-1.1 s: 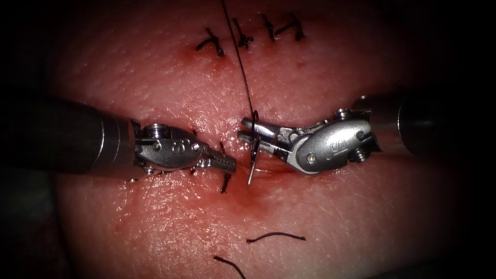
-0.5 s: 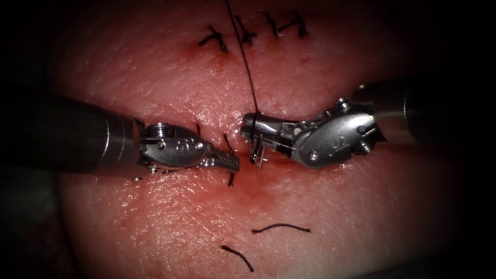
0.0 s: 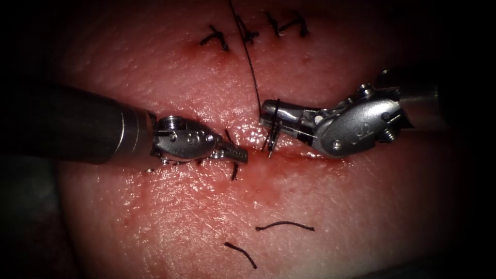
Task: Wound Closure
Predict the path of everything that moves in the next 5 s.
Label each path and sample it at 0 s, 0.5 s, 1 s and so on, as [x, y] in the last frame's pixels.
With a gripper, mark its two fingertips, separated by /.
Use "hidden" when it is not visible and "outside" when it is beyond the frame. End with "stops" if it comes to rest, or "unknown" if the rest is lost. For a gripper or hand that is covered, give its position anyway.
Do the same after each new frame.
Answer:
curved suture needle: [274, 137] [294, 138] [295, 139] [284, 146] [277, 150] [269, 143] [250, 143] [242, 152] [243, 150] [244, 147] [251, 141]
black suture thread: [258, 99] [259, 105] [257, 105] [252, 107] [242, 104] [232, 101] [232, 100] [232, 99] [234, 97] [236, 96] [247, 90]
left gripper: [247, 152]/[246, 161] [257, 143]/[255, 150] [252, 153]/[250, 160] [253, 152]/[250, 158] [243, 144]/[241, 153] [235, 142]/[232, 165] [235, 142]/[231, 171] [233, 141]/[230, 172] [233, 138]/[231, 171] [234, 136]/[233, 169] [233, 121]/[239, 170]
right gripper: [263, 105]/[260, 119] [284, 98]/[281, 112] [285, 98]/[282, 112] [274, 106]/[270, 121] [267, 113]/[263, 127] [259, 104]/[256, 119] [242, 106]/[238, 120] [235, 119]/[231, 133] [237, 116]/[233, 130] stops

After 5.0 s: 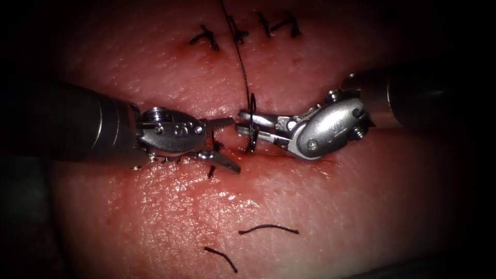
curved suture needle: [251, 141] [256, 136] [256, 132] [254, 128] [251, 130] [253, 135] [253, 137] [252, 140] [247, 157] [238, 183] [234, 193]
black suture thread: [247, 90] [250, 87] [250, 84] [248, 80] [247, 75] [248, 71] [249, 69] [249, 68] [248, 74] [249, 84] [252, 88]
left gripper: [233, 121]/[239, 170] [238, 170]/[240, 187] [241, 189]/[242, 198] [240, 198]/[239, 206] [239, 202]/[238, 209] [237, 204]/[237, 211] [236, 203]/[235, 211] [235, 206]/[234, 214] stops
right gripper: [239, 115]/[236, 129] [242, 107]/[239, 122] [242, 97]/[239, 112] [241, 83]/[238, 98] [235, 79]/[232, 93] [241, 75]/[235, 87] [244, 72]/[236, 84] [242, 79]/[235, 89] [236, 102]/[229, 110] [229, 134]/[223, 139] [225, 150]/[220, 153]

